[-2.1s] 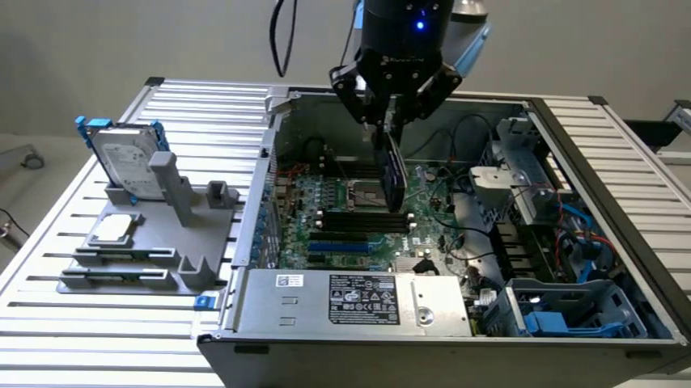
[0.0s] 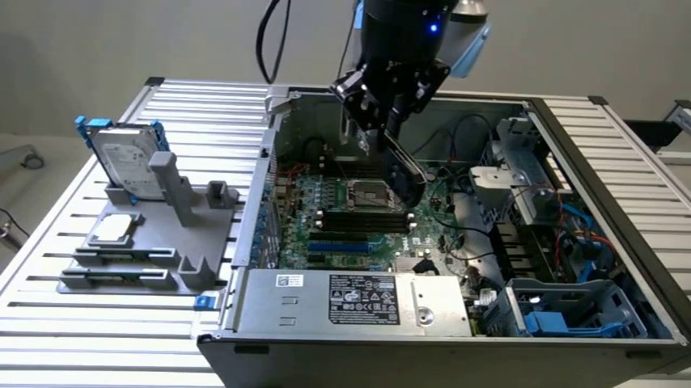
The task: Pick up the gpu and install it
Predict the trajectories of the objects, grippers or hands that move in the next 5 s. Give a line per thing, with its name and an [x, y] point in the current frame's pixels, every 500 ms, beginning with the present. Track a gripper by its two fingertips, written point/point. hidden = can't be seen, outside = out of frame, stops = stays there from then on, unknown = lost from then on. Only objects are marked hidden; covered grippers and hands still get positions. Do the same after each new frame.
graphics card with black cooler: [385, 161] [384, 160] [382, 160] [380, 160] [379, 160] [377, 162] [376, 164] [375, 166] [374, 168] [373, 171] [372, 174]
gripper: [385, 141]/[374, 145] [384, 141]/[373, 146] [382, 143]/[373, 148] [381, 145]/[372, 151] [379, 147]/[372, 153] [378, 149]/[371, 156] [376, 151]/[371, 159] [375, 154]/[370, 162] [373, 157]/[370, 165] [372, 160]/[370, 168] [370, 163]/[369, 172]

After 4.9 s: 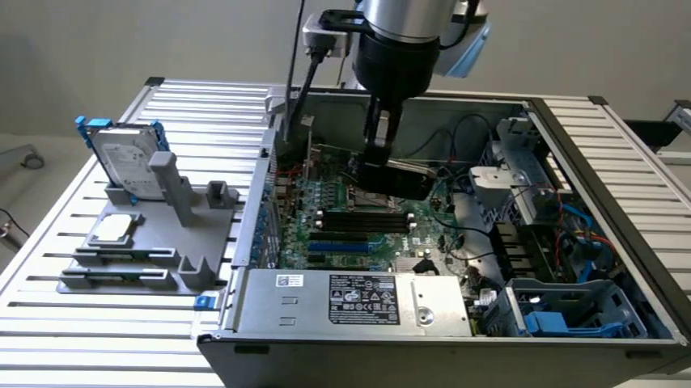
graphics card with black cooler: [373, 174] [371, 177] [370, 181] [368, 186] [365, 192] [361, 195] [356, 197] [353, 198] [350, 200] [347, 204] [345, 208]
gripper: [370, 163]/[369, 171] [369, 166]/[369, 175] [369, 170]/[369, 179] [368, 176]/[369, 186] [367, 181]/[368, 190] [360, 185]/[361, 194] [356, 187]/[356, 196] [354, 189]/[355, 198] [351, 190]/[352, 200] [344, 193]/[345, 202] [347, 195]/[348, 205]

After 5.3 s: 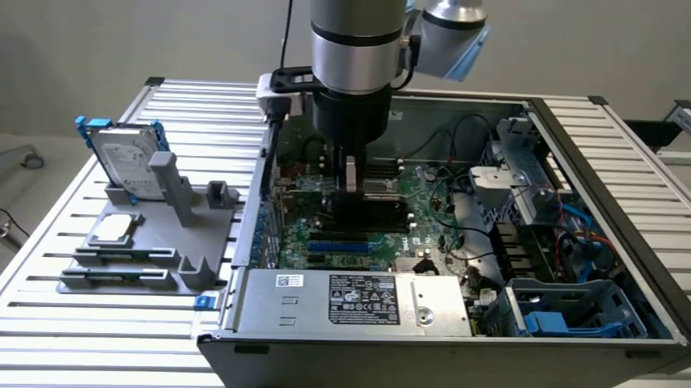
graphics card with black cooler: [343, 210] [341, 214] [340, 218] [339, 222] [338, 225] stops
gripper: [345, 198]/[346, 208] [341, 204]/[342, 214] [341, 209]/[342, 219] [341, 214]/[342, 223] [340, 217]/[341, 226] [340, 217]/[340, 226] [339, 218]/[340, 228] stops

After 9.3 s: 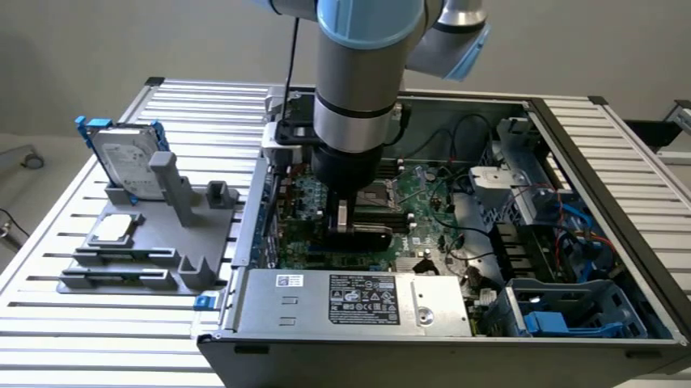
gripper: [335, 228]/[335, 238] [335, 228]/[335, 238] [335, 222]/[335, 240] [335, 217]/[335, 235] [335, 209]/[336, 227] [335, 207]/[336, 220] [336, 212]/[336, 213] stops

